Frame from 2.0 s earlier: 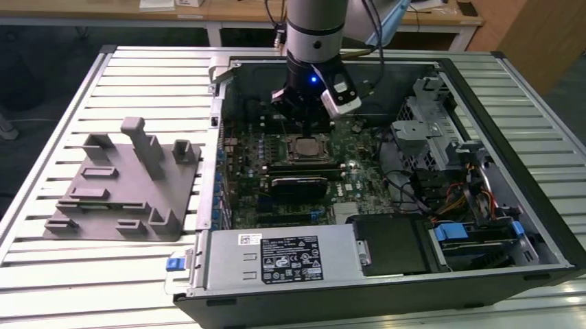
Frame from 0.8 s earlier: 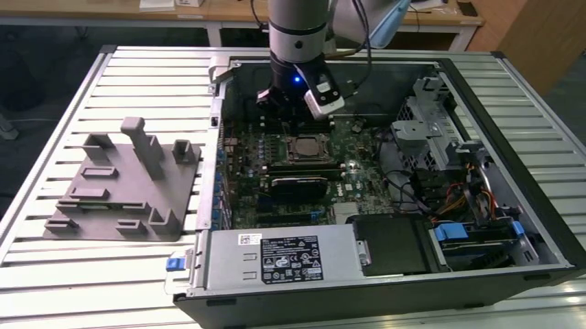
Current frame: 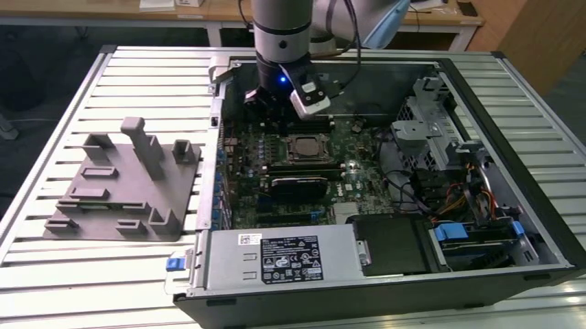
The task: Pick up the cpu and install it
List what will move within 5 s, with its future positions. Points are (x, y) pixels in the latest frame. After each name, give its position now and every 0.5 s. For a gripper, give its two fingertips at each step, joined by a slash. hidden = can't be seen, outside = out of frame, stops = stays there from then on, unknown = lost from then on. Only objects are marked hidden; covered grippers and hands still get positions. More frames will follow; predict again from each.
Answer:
metal CPU socket lever: (282, 123) (282, 123) (282, 123) (282, 123) (282, 123) (282, 123) (282, 123) (287, 125) (294, 127) (301, 129) (302, 129)
gripper: (282, 138)/(282, 138) (276, 138)/(276, 138) (272, 138)/(272, 138) (272, 134)/(272, 134) (272, 127)/(272, 127) (272, 123)/(271, 123) (273, 123)/(273, 123) (278, 123)/(278, 123) (284, 123)/(284, 123) (290, 123)/(290, 123) (295, 123)/(295, 123)

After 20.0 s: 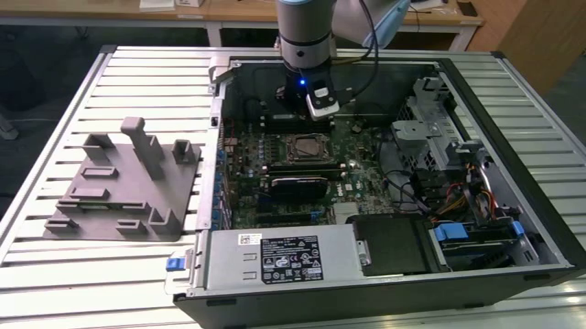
gripper: (309, 130)/(309, 130) (309, 134)/(309, 134) (310, 141)/(309, 140) (310, 146)/(309, 146) (308, 148)/(308, 148) (308, 148)/(308, 148) (308, 147)/(308, 147) stops

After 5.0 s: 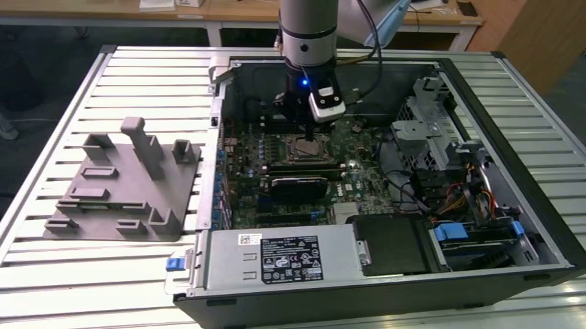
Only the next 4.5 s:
gripper: (309, 143)/(309, 142) (310, 145)/(309, 145) (310, 147)/(310, 147) (310, 150)/(310, 150) (311, 152)/(311, 152) (311, 155)/(311, 155) (312, 157)/(311, 157) (311, 157)/(311, 157) (309, 158)/(309, 158) (306, 159)/(306, 159)

